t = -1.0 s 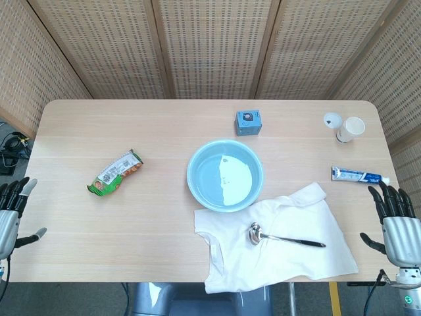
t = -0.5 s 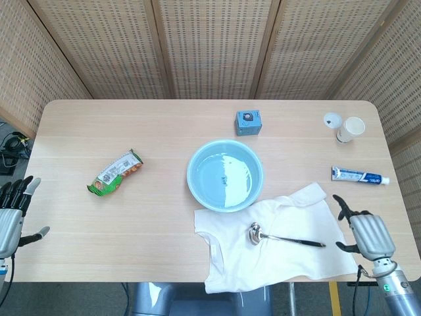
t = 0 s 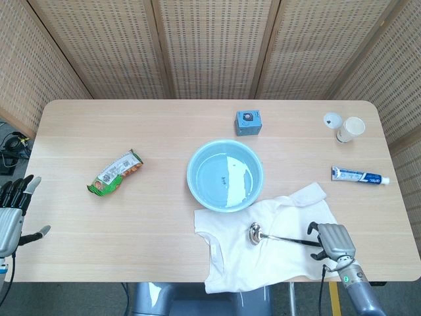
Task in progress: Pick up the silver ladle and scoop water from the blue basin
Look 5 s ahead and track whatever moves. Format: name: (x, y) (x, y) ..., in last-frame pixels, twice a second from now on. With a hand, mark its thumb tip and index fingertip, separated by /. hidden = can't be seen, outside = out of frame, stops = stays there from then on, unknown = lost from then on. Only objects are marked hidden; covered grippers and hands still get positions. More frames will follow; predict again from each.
silver ladle with black handle: (283, 238) (283, 238) (283, 238) (283, 238) (284, 238) (284, 235) (286, 236) (280, 209) (265, 172) (263, 162) (266, 156)
left robot hand: (49, 226)/(40, 177) (49, 226)/(38, 176) (47, 225)/(36, 176) (47, 225)/(36, 176) (46, 224)/(34, 175) (45, 224)/(34, 175) (45, 224)/(32, 174) (44, 223)/(32, 173) (43, 222)/(32, 172) (41, 220)/(28, 171) (41, 219)/(28, 171)
right robot hand: (312, 255)/(309, 233) (306, 248)/(306, 234) (302, 246)/(302, 236) (301, 245)/(301, 238) (303, 242)/(303, 240) (304, 238)/(303, 234) (307, 233)/(306, 229) (303, 205)/(301, 201) (287, 169)/(286, 163) (280, 156)/(283, 149) (279, 147)/(284, 140)

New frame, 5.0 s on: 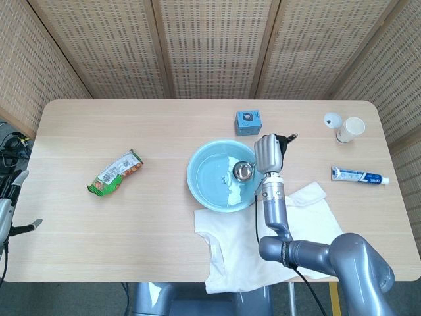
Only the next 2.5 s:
silver ladle with black handle: (266, 156) (262, 163) (256, 171) (257, 170) (262, 166) (263, 163)
right robot hand: (279, 147)/(284, 140) (273, 156)/(278, 149) (275, 164)/(279, 157) (277, 165)/(282, 158) (277, 159)/(282, 152) (277, 155)/(281, 149)

